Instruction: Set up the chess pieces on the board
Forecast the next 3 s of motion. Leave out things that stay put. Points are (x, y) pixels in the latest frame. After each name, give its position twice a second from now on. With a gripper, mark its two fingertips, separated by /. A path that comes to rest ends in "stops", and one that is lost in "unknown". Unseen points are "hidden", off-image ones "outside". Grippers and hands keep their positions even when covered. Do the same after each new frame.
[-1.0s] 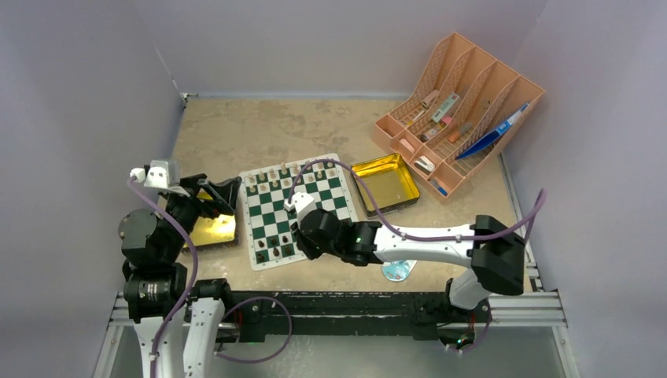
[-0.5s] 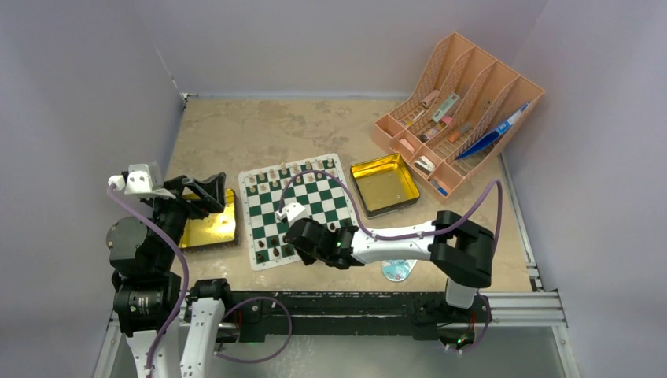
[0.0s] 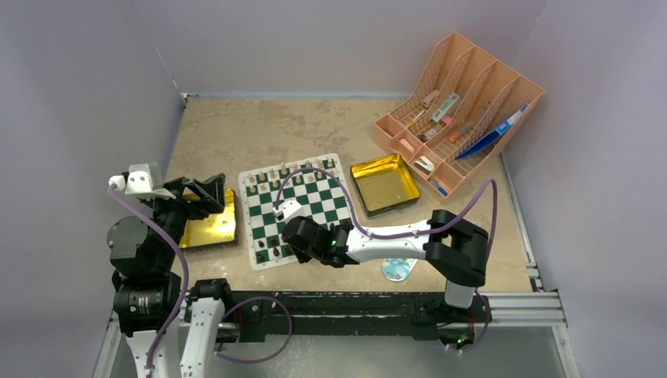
robot's left gripper: (186, 175)/(221, 172) (186, 175)/(221, 172) (186, 175)/(221, 172) (186, 175)/(221, 172) (186, 175)/(221, 172) (199, 173)/(231, 170) (252, 184)/(271, 190)
robot's right gripper: (294, 249)/(298, 246) (296, 249)/(299, 246) (296, 245)/(300, 243) (297, 245)/(301, 242) (295, 245)/(304, 239) (287, 233)/(312, 217) (335, 208)/(364, 196)

